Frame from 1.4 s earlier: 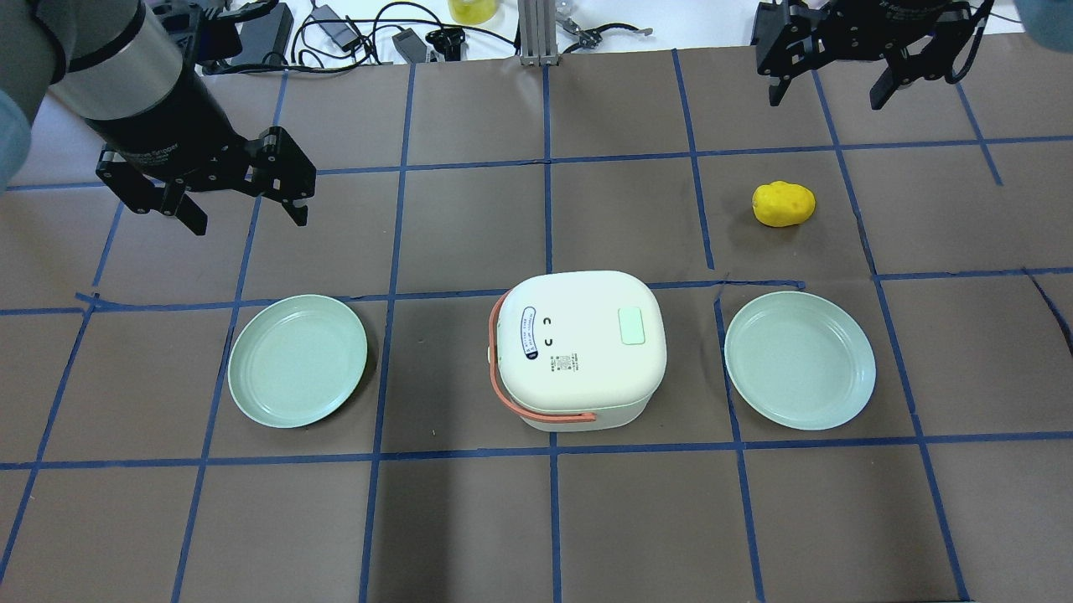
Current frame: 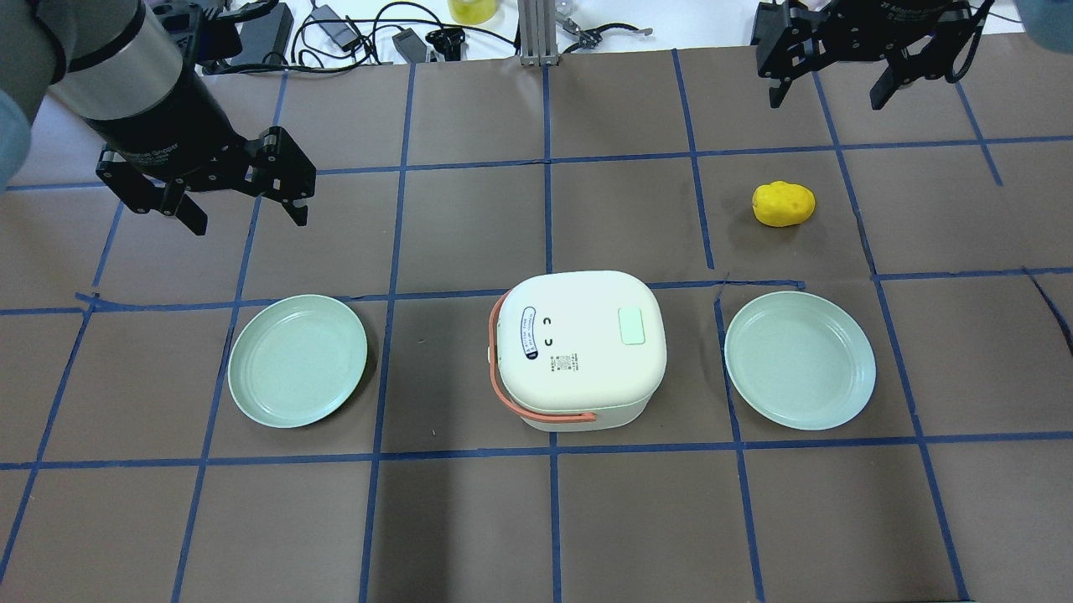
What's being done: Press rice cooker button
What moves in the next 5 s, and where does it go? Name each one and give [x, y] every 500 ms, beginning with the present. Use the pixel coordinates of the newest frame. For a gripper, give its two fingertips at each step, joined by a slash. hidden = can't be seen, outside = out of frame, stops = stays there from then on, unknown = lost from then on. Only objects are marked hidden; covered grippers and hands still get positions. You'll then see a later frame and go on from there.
white rice cooker lid: [580, 342] [580, 342] [580, 342] [580, 342] [580, 342] [580, 342] [580, 342] [580, 342] [570, 337] [542, 325] [513, 313]
robot's right gripper: [777, 100]/[870, 102] [776, 100]/[870, 102] [770, 105]/[863, 107] [698, 173]/[775, 176] [665, 262]/[673, 262] [641, 312]/[641, 312] [635, 325]/[635, 325] [632, 327]/[632, 327] [629, 271]/[675, 270] [680, 171]/[769, 173] [748, 119]/[839, 125]

